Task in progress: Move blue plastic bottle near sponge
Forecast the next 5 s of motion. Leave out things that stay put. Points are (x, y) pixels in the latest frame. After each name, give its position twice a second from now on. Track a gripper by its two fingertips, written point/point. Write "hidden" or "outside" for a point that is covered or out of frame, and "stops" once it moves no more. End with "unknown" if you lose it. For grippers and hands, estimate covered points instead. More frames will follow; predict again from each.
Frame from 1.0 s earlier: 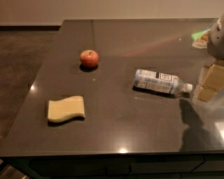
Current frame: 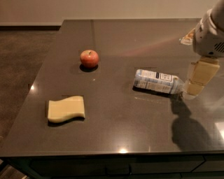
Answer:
blue plastic bottle: (160, 83) (160, 83) (160, 83) (160, 83) (160, 83) (158, 83) (155, 83) (145, 91) (135, 98) (129, 99) (122, 100)
robot gripper: (188, 97)/(182, 42) (177, 94)/(171, 44) (170, 94)/(162, 50) (167, 96)/(160, 56) (165, 96)/(159, 63) (163, 93)/(157, 68) (161, 91)/(155, 72) (153, 98)/(145, 80) (145, 106)/(134, 87) (138, 107)/(128, 88) (132, 108)/(121, 89)

